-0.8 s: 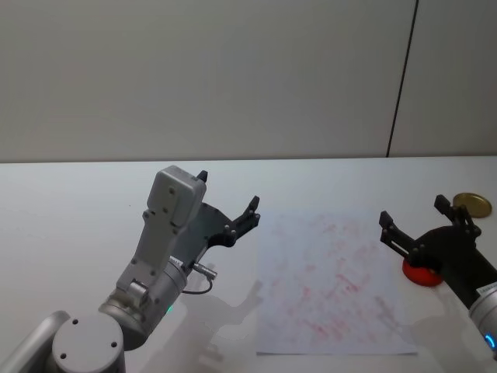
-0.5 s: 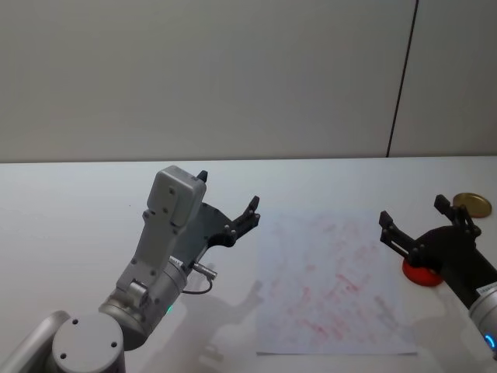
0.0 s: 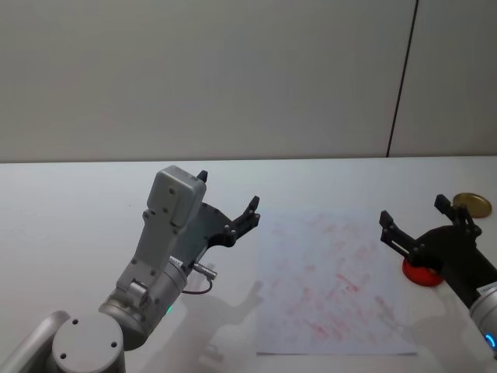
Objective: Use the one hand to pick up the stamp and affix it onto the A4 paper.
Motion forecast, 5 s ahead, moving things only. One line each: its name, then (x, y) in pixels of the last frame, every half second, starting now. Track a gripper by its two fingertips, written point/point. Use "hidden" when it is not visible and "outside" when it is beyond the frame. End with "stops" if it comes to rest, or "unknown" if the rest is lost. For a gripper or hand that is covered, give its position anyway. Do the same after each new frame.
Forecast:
wooden block stamp: hidden (432, 255) (432, 255) (432, 255) (432, 255) (432, 255) (429, 251) (410, 236) (370, 232) (351, 238) (331, 244)
robot's right gripper: (382, 218)/(433, 202) (398, 221)/(448, 207) (408, 233)/(455, 220) (408, 245)/(453, 232) (409, 256)/(452, 244) (418, 258)/(441, 253) (425, 253)/(435, 250) (407, 237)/(416, 233) (362, 234)/(371, 230) (336, 239)/(345, 235) (325, 245)/(334, 241)

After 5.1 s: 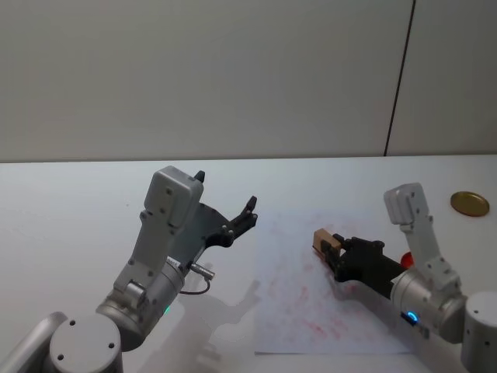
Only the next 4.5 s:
wooden block stamp: (327, 245) (327, 247) (326, 249) (332, 233) (356, 211) (387, 218) (415, 240) (425, 253) stops
robot's right gripper: (324, 246)/(333, 241) (323, 250)/(331, 245) (322, 255)/(330, 250) (324, 241)/(332, 237) (349, 210)/(358, 206) (389, 219)/(399, 215) (413, 243)/(422, 239) (420, 256)/(430, 252) (412, 257)/(431, 251) (401, 253)/(440, 240)

